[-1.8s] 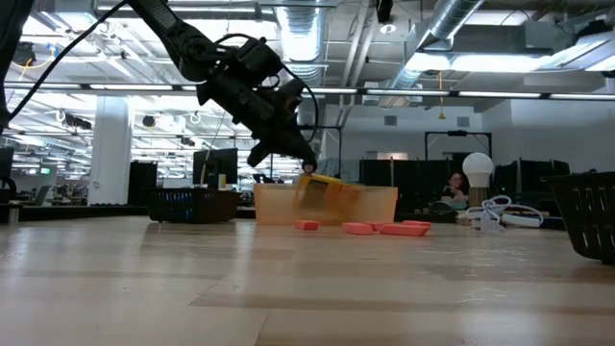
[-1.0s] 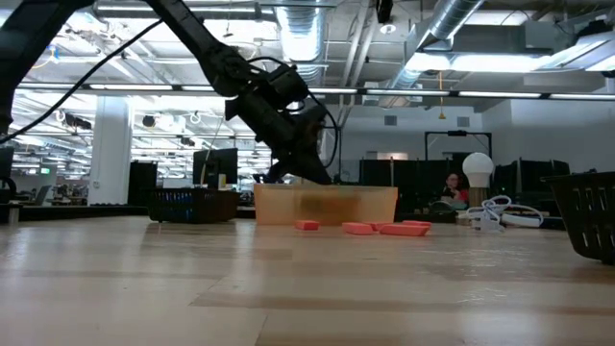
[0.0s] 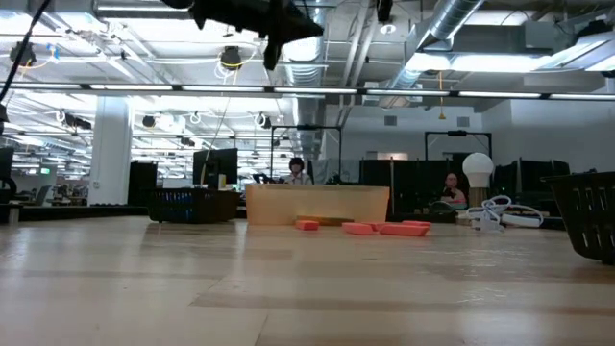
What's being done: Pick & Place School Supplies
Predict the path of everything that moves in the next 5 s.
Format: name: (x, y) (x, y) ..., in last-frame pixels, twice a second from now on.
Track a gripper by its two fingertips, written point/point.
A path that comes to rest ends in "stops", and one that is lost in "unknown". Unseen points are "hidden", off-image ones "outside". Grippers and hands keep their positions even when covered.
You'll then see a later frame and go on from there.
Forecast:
robot's left gripper: (323, 31)/(323, 30) (317, 65)/(318, 64) (314, 73)/(314, 72) (307, 85)/(307, 85) (297, 109)/(297, 109) (297, 110)/(297, 110) (298, 109)/(298, 109) (298, 109)/(298, 109) (297, 110)/(297, 110) (290, 124)/(290, 123) (292, 121)/(292, 121)
robot's right gripper: outside outside (366, 62)/(373, 74) (400, 157)/(400, 158) (406, 206)/(406, 206) (401, 224)/(401, 224) (396, 208)/(396, 208) (399, 222)/(399, 222) (406, 229)/(406, 229) (403, 227)/(403, 227) (385, 144)/(388, 157)

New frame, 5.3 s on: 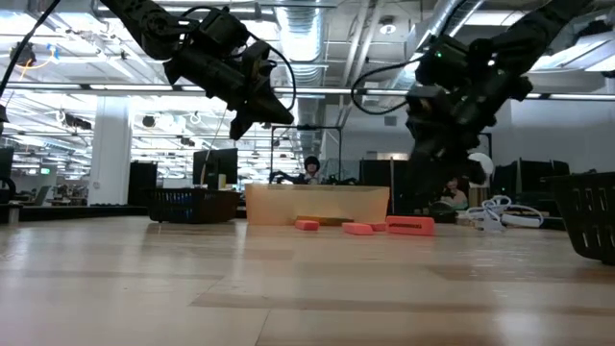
pink eraser: (409, 226) (409, 226) (409, 226) (409, 226) (409, 226) (409, 226) (409, 224) (408, 213) (437, 131) hidden hidden
robot's left gripper: (292, 120)/(292, 119) (293, 116)/(293, 116) (293, 112)/(293, 112) (293, 112)/(293, 112) (293, 112)/(293, 112) (293, 109)/(293, 109) stops
robot's right gripper: (406, 175)/(417, 190) (410, 172)/(421, 180) (390, 194)/(403, 201) (393, 212)/(405, 217) (393, 212)/(405, 217) (392, 212)/(405, 217) (400, 241)/(411, 243) (398, 231)/(399, 232) (402, 136)/(403, 138) (583, 100)/(583, 105) outside

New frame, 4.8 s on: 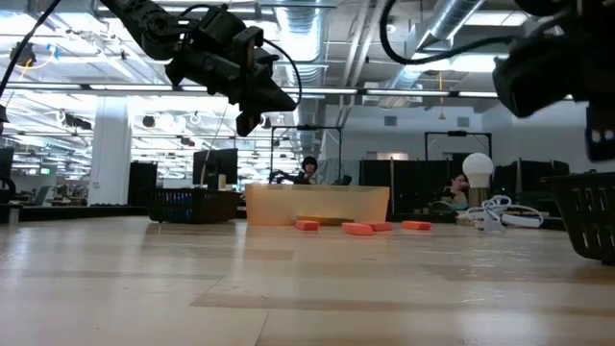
robot's right gripper: outside outside (483, 80)/(492, 108) (425, 154)/(425, 154) (404, 204)/(404, 204) (406, 205)/(406, 205) (415, 214)/(415, 214) (415, 223)/(415, 223) (423, 223)/(423, 223) (432, 227)/(432, 227) (433, 227)/(433, 227)

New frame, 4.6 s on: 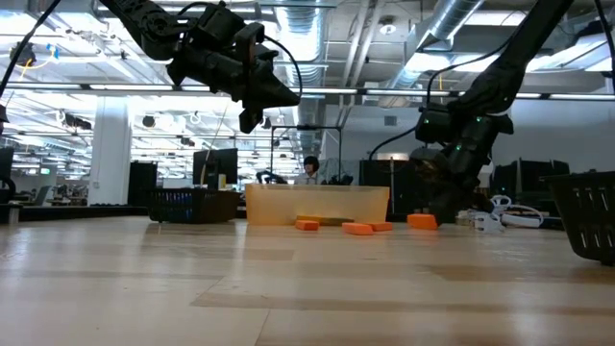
robot's right gripper: (432, 227)/(432, 227) (433, 225)/(433, 225) (427, 175)/(427, 175) (419, 138)/(429, 146) (410, 160)/(423, 165) (413, 188)/(427, 190) (414, 189)/(429, 190) (423, 203)/(439, 203) (419, 210)/(435, 211) (416, 220)/(433, 223) (423, 227)/(435, 229)

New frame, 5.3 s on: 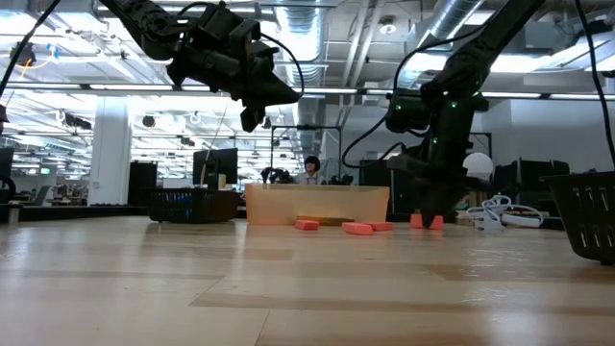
yellow crayon box: (325, 219) (320, 212) (304, 219) stops
translucent orange bin: (317, 205) (311, 200) (303, 205) stops
pink eraser: (427, 222) (392, 189) (419, 116) hidden hidden hidden hidden hidden hidden hidden hidden
robot's left gripper: (297, 98)/(297, 97) (297, 98)/(297, 97) (297, 98)/(297, 98) (298, 98)/(298, 98) (298, 98)/(298, 98) (298, 97)/(298, 97) (300, 93)/(300, 93) (306, 78)/(306, 77) (305, 91)/(305, 90) (304, 93)/(304, 93) (303, 97)/(303, 96)
robot's right gripper: (428, 231)/(433, 231) (393, 196)/(395, 197) (415, 121)/(417, 124) (588, 89)/(589, 93) outside outside (607, 114)/outside (441, 107)/(452, 117) (396, 152)/(396, 152) (366, 188)/(366, 188) (383, 202)/(383, 202)

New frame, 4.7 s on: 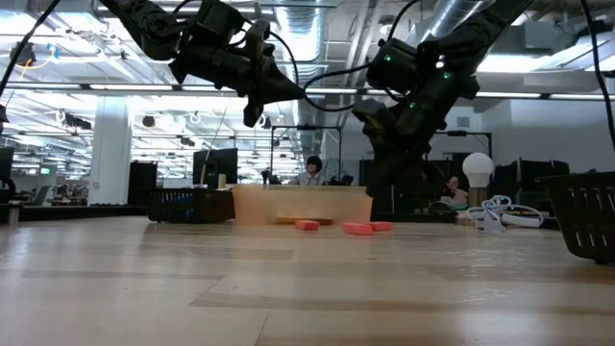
robot's left gripper: (304, 94)/(304, 94) (300, 104)/(300, 103) (294, 115)/(294, 115) stops
robot's right gripper: (369, 195)/(369, 195) (391, 210)/(391, 210) (382, 208)/(382, 208) (382, 210)/(382, 210) (382, 216)/(382, 216) (383, 218)/(383, 218) (383, 230)/(383, 230) (395, 236)/(395, 236) (407, 244)/(407, 244) (427, 237)/(427, 237) (414, 153)/(415, 155)

